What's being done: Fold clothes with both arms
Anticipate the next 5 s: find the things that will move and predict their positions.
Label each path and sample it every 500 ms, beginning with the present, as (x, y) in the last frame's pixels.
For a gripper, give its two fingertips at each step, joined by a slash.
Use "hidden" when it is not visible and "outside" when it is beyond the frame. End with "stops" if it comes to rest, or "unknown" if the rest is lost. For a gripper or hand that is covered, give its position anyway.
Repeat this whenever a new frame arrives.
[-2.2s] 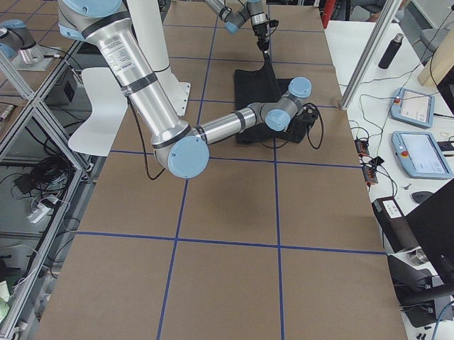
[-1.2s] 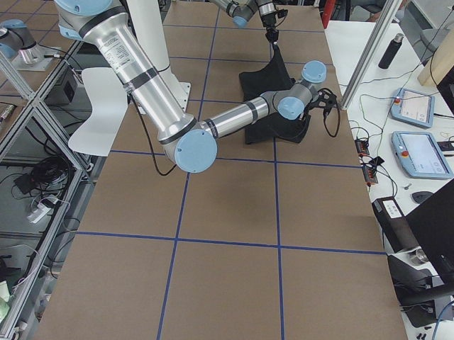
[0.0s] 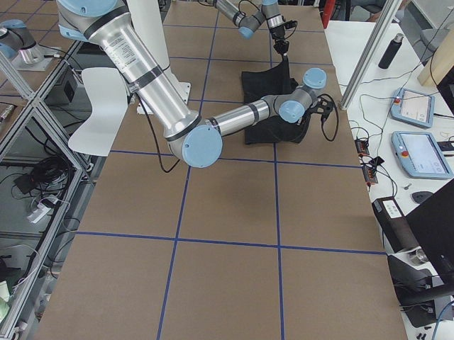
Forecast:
black garment: (275, 106) (275, 106) (275, 107) (275, 109) (275, 109) (275, 109) (275, 109) (269, 109) (262, 109) (251, 109) (240, 108)
robot's left gripper: (284, 61)/(284, 61) (284, 62)/(284, 62) (284, 60)/(287, 60) (283, 55)/(291, 53) (282, 51)/(291, 49) (281, 49)/(290, 47) stops
robot's right gripper: (300, 122)/(300, 123) (298, 122)/(298, 122) (300, 117)/(297, 125) (300, 113)/(293, 128) (270, 124)/(263, 138) (254, 130)/(249, 145) (250, 134)/(247, 144) (248, 138)/(248, 139) (232, 124)/(232, 125) (199, 106)/(199, 107) (189, 94)/(189, 95)

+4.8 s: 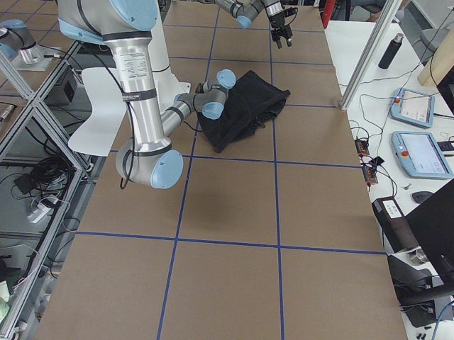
black garment: (240, 108) (239, 108) (237, 108) (237, 108) (237, 108) (237, 108) (238, 107) (242, 105) (246, 104) (251, 102) (257, 101)
robot's left gripper: (280, 48)/(288, 47) (274, 50)/(282, 49) (261, 55)/(269, 56) (255, 66)/(262, 68) (251, 70)/(258, 73) (250, 72)/(256, 75) (251, 73)/(255, 75) (254, 74)/(254, 74) (268, 70)/(268, 70) (289, 72)/(290, 72) (300, 76)/(301, 76)
robot's right gripper: (190, 98)/(190, 98) (200, 89)/(199, 96) (228, 84)/(223, 101) (237, 82)/(232, 99) (239, 83)/(234, 100) stops

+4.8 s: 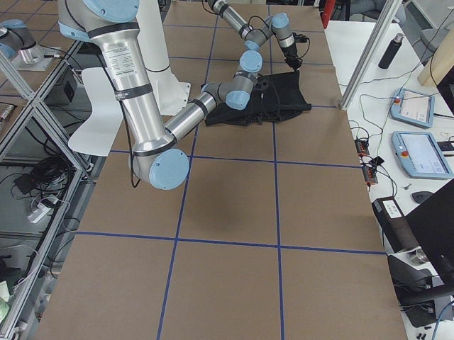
robot's left gripper: (297, 74)/(297, 74) (304, 76)/(304, 76) (305, 79)/(306, 79) (306, 71)/(312, 73) (295, 57)/(301, 60) (280, 46)/(284, 49) stops
robot's right gripper: (241, 84)/(236, 101) (242, 84)/(237, 101) (242, 85)/(237, 102) (246, 85)/(242, 102) (244, 92)/(244, 108) (243, 97)/(247, 109) (248, 101)/(252, 111) (248, 108)/(253, 118) (250, 113)/(255, 122) (254, 124)/(260, 134) (257, 125)/(264, 136)

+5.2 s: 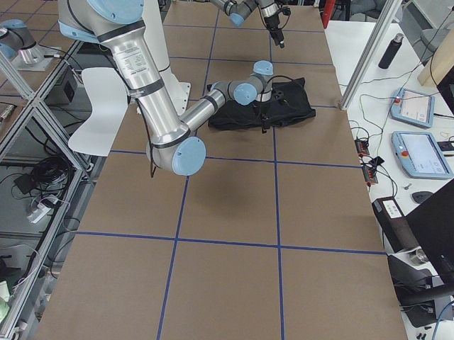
robot's right gripper: (257, 121)/(263, 132) (243, 112)/(248, 123) (230, 114)/(235, 124) (229, 120)/(233, 129) (234, 123)/(238, 133) (237, 129)/(242, 139) (248, 118)/(252, 128) (266, 109)/(271, 119) (275, 115)/(281, 125) stops

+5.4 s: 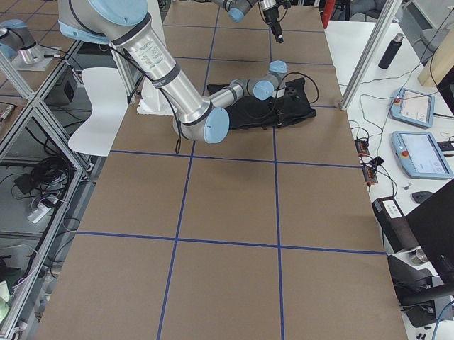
robot's left gripper: (278, 42)/(281, 43) (278, 42)/(281, 43) (278, 42)/(281, 43) (279, 41)/(282, 43) (279, 41)/(282, 43) (279, 42)/(282, 43) (278, 42)/(281, 43) (277, 41)/(280, 42) (261, 42)/(264, 42) (240, 57)/(244, 56) (221, 72)/(226, 73)
robot's right gripper: (272, 117)/(278, 127) (277, 121)/(284, 131) (283, 128)/(290, 138) (287, 119)/(295, 130) (287, 113)/(294, 123) (286, 119)/(294, 129) (289, 124)/(296, 134) (293, 116)/(299, 128) (283, 111)/(287, 125) (262, 116)/(265, 131) (249, 110)/(250, 127)

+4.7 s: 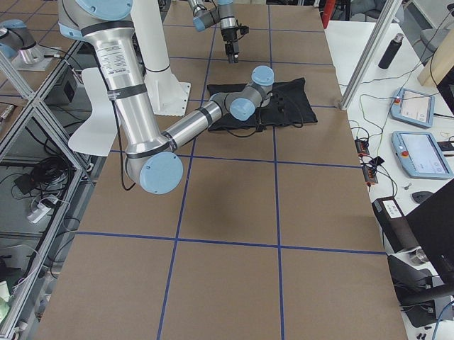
robot's left gripper: (232, 63)/(236, 63) (217, 76)/(222, 78) (208, 82)/(213, 84) (206, 84)/(210, 87) (206, 86)/(210, 88) (206, 86)/(210, 88) (206, 86)/(210, 89) (206, 87)/(210, 89) (208, 89)/(208, 89) (209, 87)/(209, 87) (213, 84)/(213, 84)
robot's right gripper: (257, 115)/(258, 131) (245, 109)/(245, 125) (236, 111)/(236, 127) (235, 112)/(235, 128) (235, 112)/(235, 128) (235, 113)/(235, 129) (235, 113)/(235, 129) (235, 112)/(235, 129) (235, 113)/(235, 129) (234, 113)/(234, 129) (230, 115)/(228, 130)

